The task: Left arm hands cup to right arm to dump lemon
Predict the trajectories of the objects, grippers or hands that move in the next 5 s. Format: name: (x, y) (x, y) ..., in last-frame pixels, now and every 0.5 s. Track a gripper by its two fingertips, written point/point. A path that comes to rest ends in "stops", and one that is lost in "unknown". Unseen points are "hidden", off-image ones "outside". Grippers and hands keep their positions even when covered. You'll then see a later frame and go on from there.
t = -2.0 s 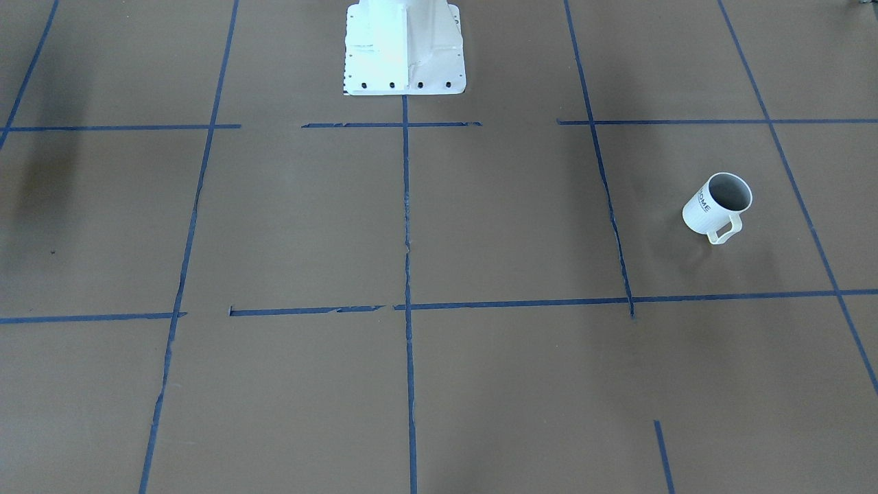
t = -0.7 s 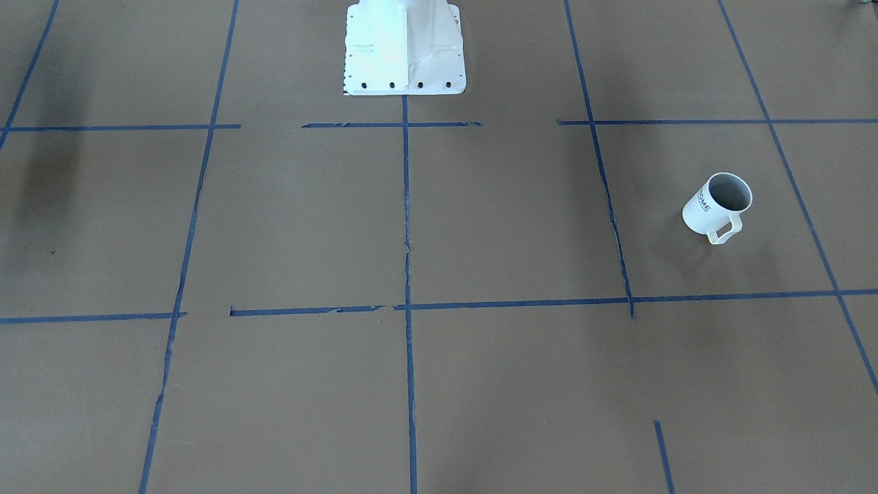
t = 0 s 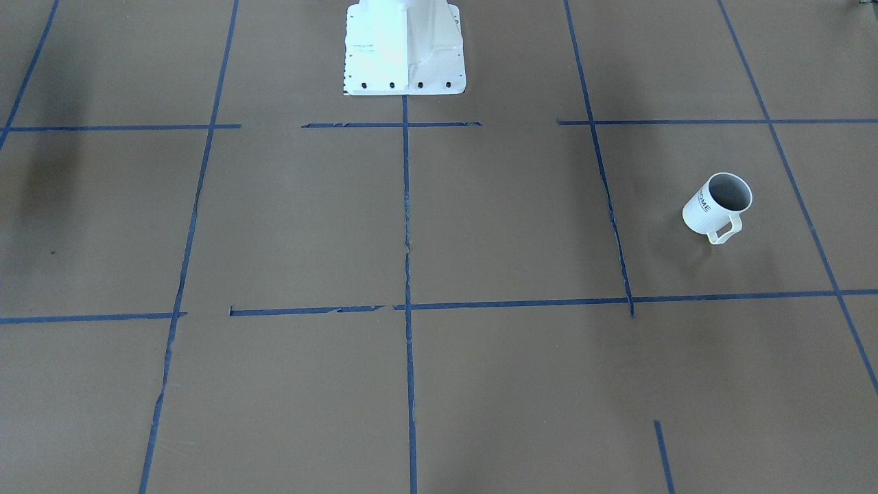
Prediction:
white mug: (718, 206) (718, 206) (718, 206) (718, 206) (718, 206) (660, 207) (597, 208) (531, 211) (461, 218) (423, 201) (394, 176)
yellow-green lemon: hidden hidden hidden hidden hidden hidden hidden hidden (462, 225) (423, 207) (392, 182)
robot's left gripper: outside (872, 136)/(827, 134) (799, 164)/(759, 166) (769, 180)/(727, 184) (746, 187)/(726, 188) (717, 193)/(715, 194) (654, 199)/(652, 199) (554, 195)/(552, 195) (485, 201)/(483, 202) (441, 182)/(439, 183) (408, 157)/(406, 158)
robot's right gripper: outside outside outside outside outside outside (108, 188)/(47, 217) (222, 173)/(166, 208) (336, 146)/(287, 176) (366, 133)/(320, 161) (381, 130)/(337, 158)

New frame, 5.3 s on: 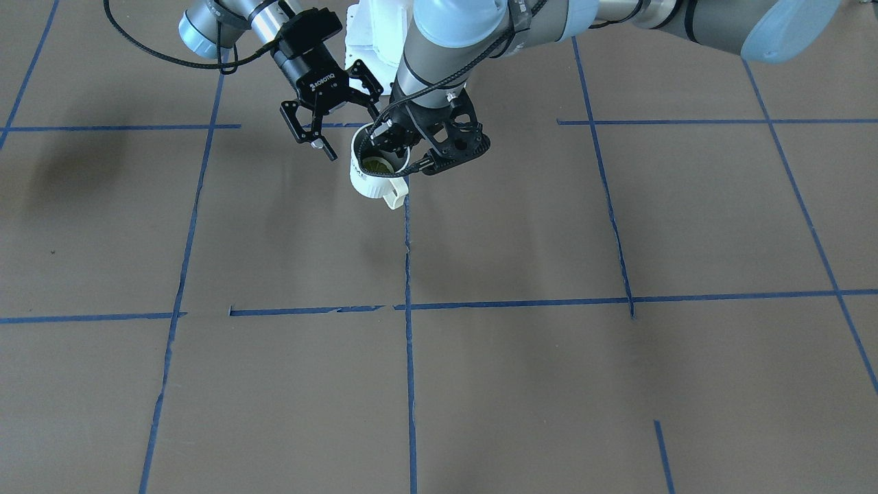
white mug: (379, 163) (372, 155) (366, 146) (361, 142) (347, 142) (288, 147) (229, 152) hidden hidden hidden hidden
yellow-green lemon: (376, 169) (370, 159) (364, 149) (360, 145) (346, 145) (289, 152) (232, 158) hidden hidden hidden hidden
robot's left gripper: (401, 148)/(399, 149) (392, 134)/(390, 135) (389, 129)/(387, 130) (386, 126)/(383, 127) (399, 118)/(369, 127) (417, 99)/(364, 112) (467, 110)/(416, 124) (498, 126)/(450, 142) stops
robot's right gripper: (382, 130)/(338, 158) (382, 131)/(338, 159) (382, 132)/(339, 160) (382, 134)/(341, 160) (376, 139)/(338, 163) (368, 143)/(328, 166) (294, 147)/(248, 166) (153, 163)/(93, 174) (17, 175)/outside outside outside

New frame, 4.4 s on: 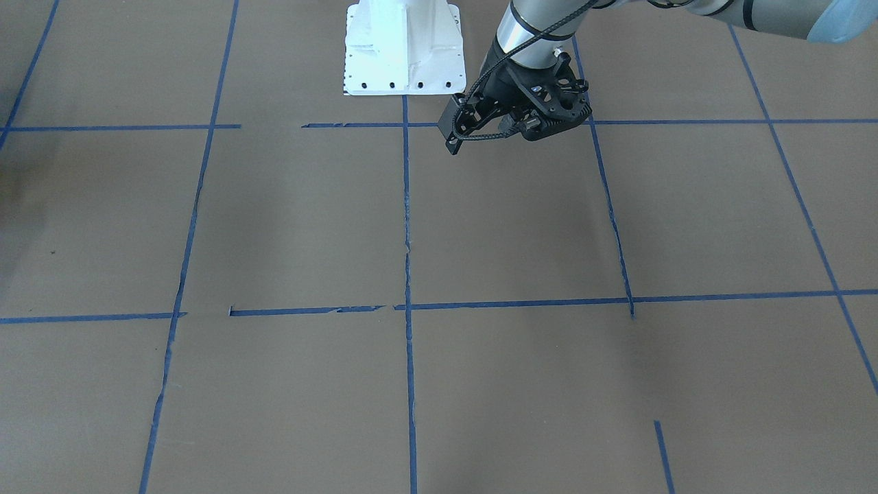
robot's right gripper: outside outside outside outside outside outside outside outside outside outside (7, 230)/(50, 241)

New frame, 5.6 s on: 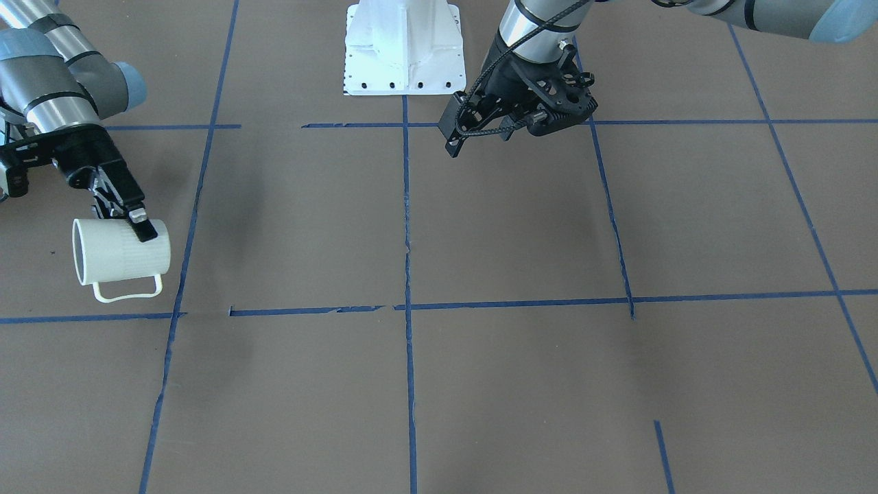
white mug: (122, 254) (217, 231) (315, 205) (357, 191) (371, 182) (385, 174) (392, 168) (398, 163) (404, 159) (451, 157) (509, 155)
robot's left gripper: (502, 133)/(455, 150) (489, 143)/(441, 160) (469, 152)/(418, 171) (449, 151)/(400, 169) (438, 145)/(391, 162) (433, 145)/(391, 160) (414, 152)/(409, 153) (413, 148)/(410, 149) (428, 140)/(425, 141) (454, 131)/(451, 132) (548, 134)/(546, 134)
robot's right gripper: (150, 241)/(142, 259) (256, 231)/(220, 256) (357, 206)/(312, 226) (393, 192)/(349, 209) (403, 184)/(360, 200) (406, 175)/(362, 190) (410, 169)/(363, 185) (409, 165)/(362, 182) (410, 164)/(363, 181) (410, 165)/(363, 182) (399, 176)/(351, 193)

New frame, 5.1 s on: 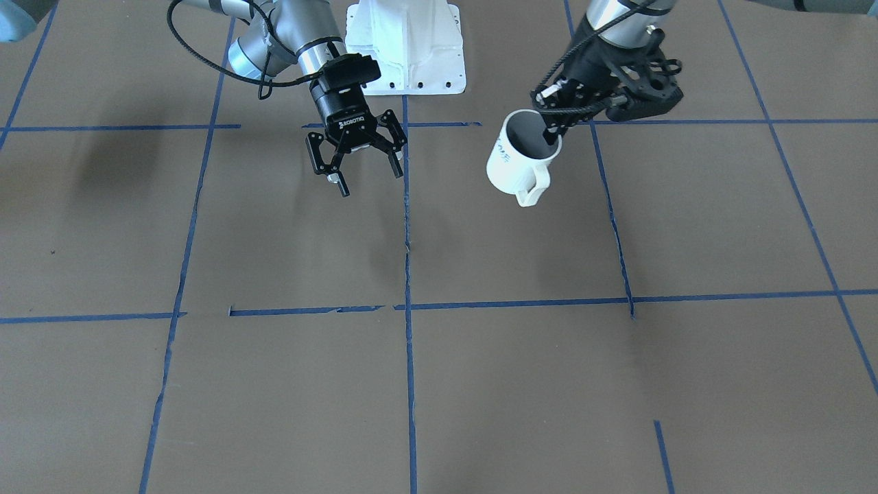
white mug: (523, 155) (598, 174) (674, 193) (743, 211) (733, 206) (722, 202) (713, 197) stops
robot's left gripper: (575, 137)/(572, 138) (696, 160)/(693, 160) (759, 180)/(756, 181) (773, 187)/(770, 188) (770, 188)/(768, 189) (750, 182)/(748, 182) (738, 177)/(735, 177) (754, 164)/(725, 164) (793, 133)/(749, 130) (861, 123)/(810, 118) outside/(857, 112)
robot's right gripper: (392, 184)/(343, 202) (324, 233)/(271, 253) (231, 258)/(170, 280) (104, 237)/(44, 256) (61, 215)/(5, 233) (61, 212)/(5, 230) (62, 210)/(6, 229) (60, 208)/(4, 226) (26, 179)/outside outside outside

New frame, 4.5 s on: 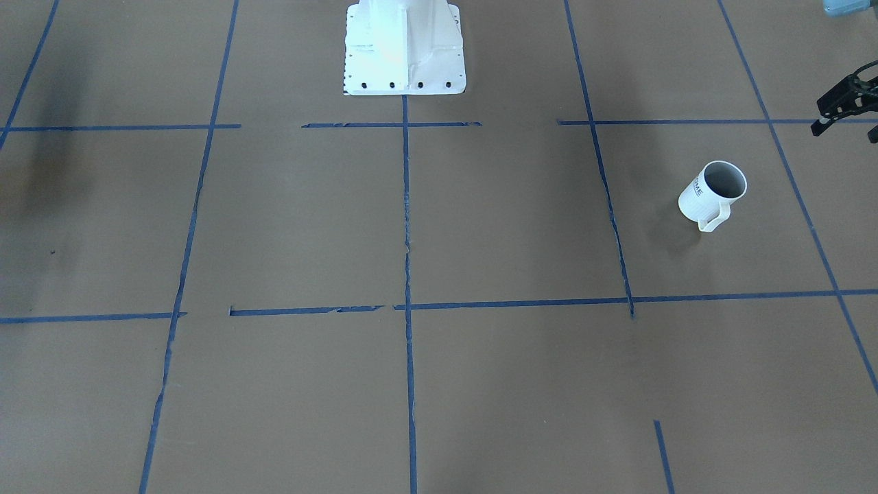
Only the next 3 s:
robot's left gripper: (866, 122)/(815, 117) outside/(860, 112) outside/(873, 106) outside stops

